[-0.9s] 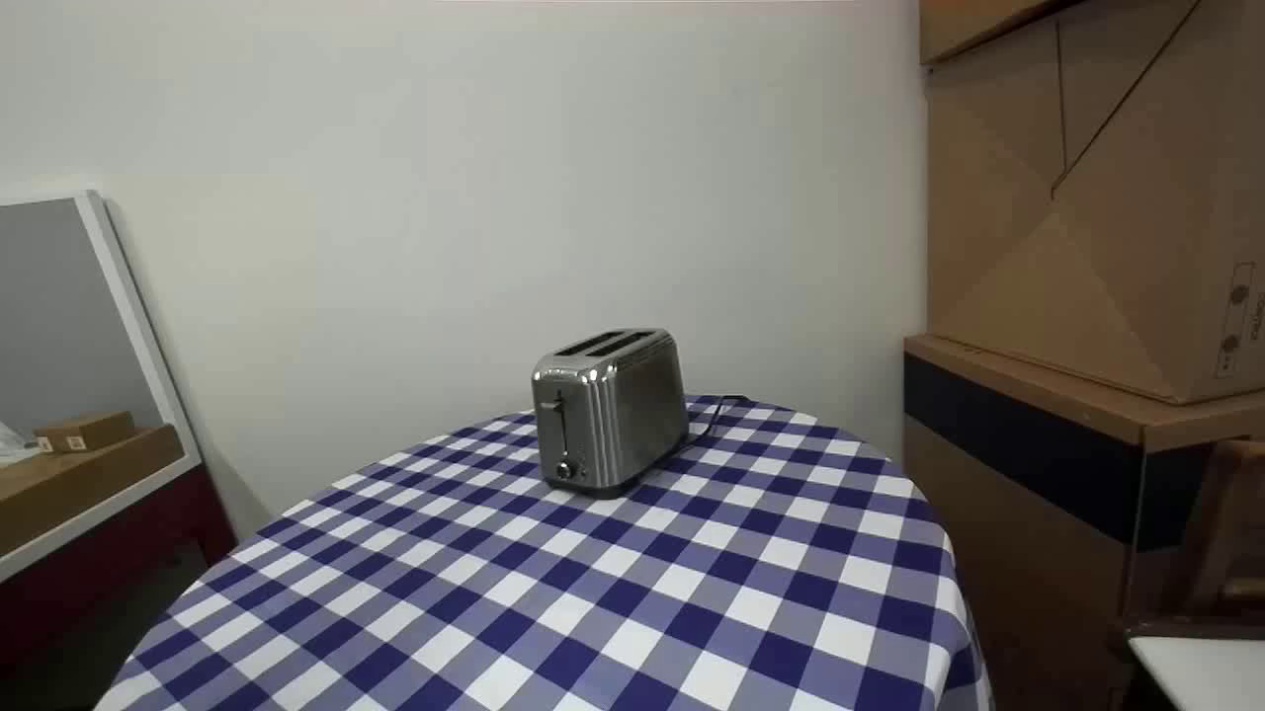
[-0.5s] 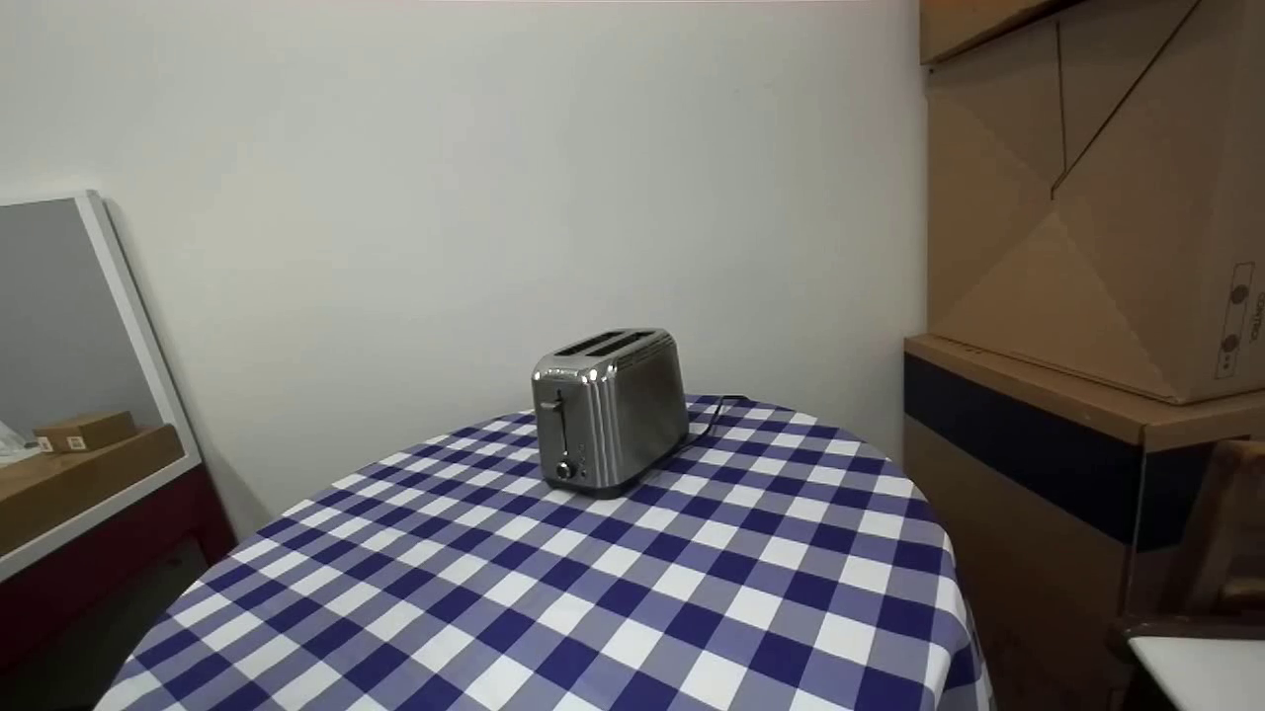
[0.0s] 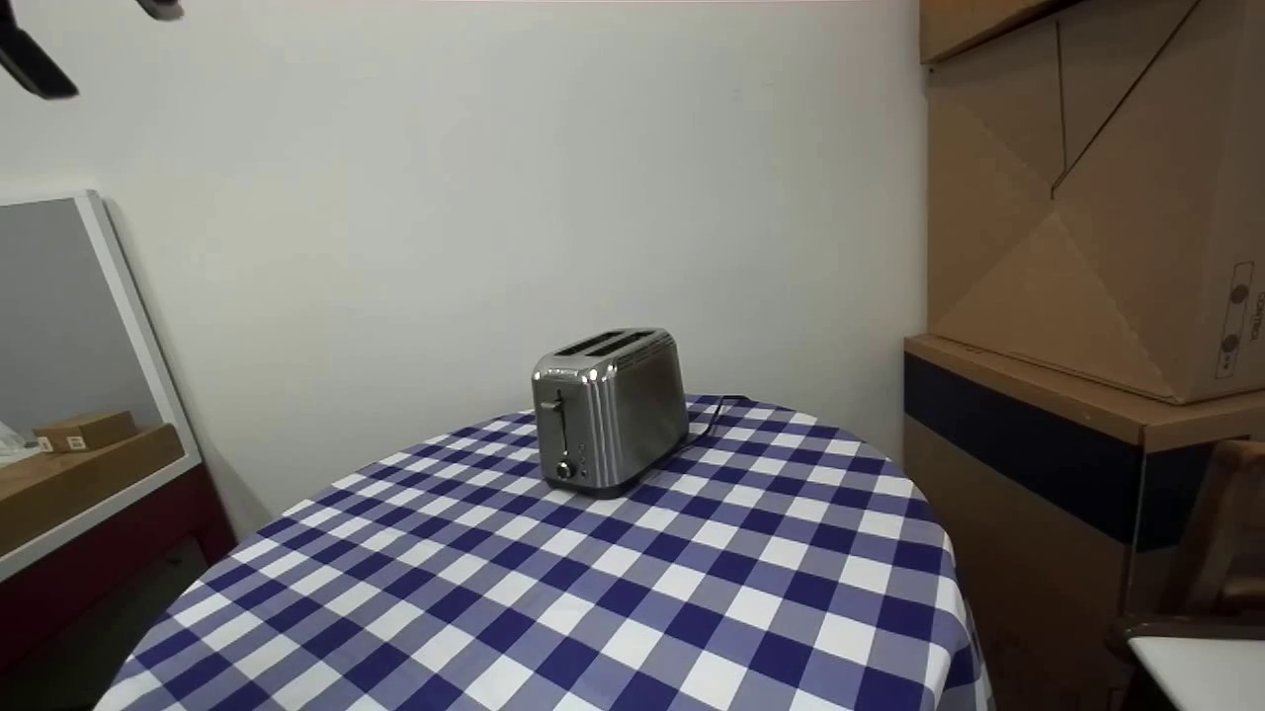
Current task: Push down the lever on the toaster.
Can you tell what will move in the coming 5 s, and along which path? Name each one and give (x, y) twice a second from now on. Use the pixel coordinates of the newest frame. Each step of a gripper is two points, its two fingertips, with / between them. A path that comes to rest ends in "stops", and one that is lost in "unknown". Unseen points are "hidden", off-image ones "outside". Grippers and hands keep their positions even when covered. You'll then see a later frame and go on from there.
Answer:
toaster lever: (551, 405) (551, 405) (551, 405) (551, 405) (551, 405) (552, 405) (555, 407) (560, 438) stops
gripper: (171, 16)/(75, 92) (350, 137)/(266, 186) (442, 217)/(411, 237) (502, 279)/(502, 279) (536, 337)/(536, 337) (561, 372)/(561, 372) (555, 401)/(555, 401) (557, 435)/(557, 435) (565, 443)/(564, 443) (539, 423)/(538, 423) (467, 344)/(458, 346)

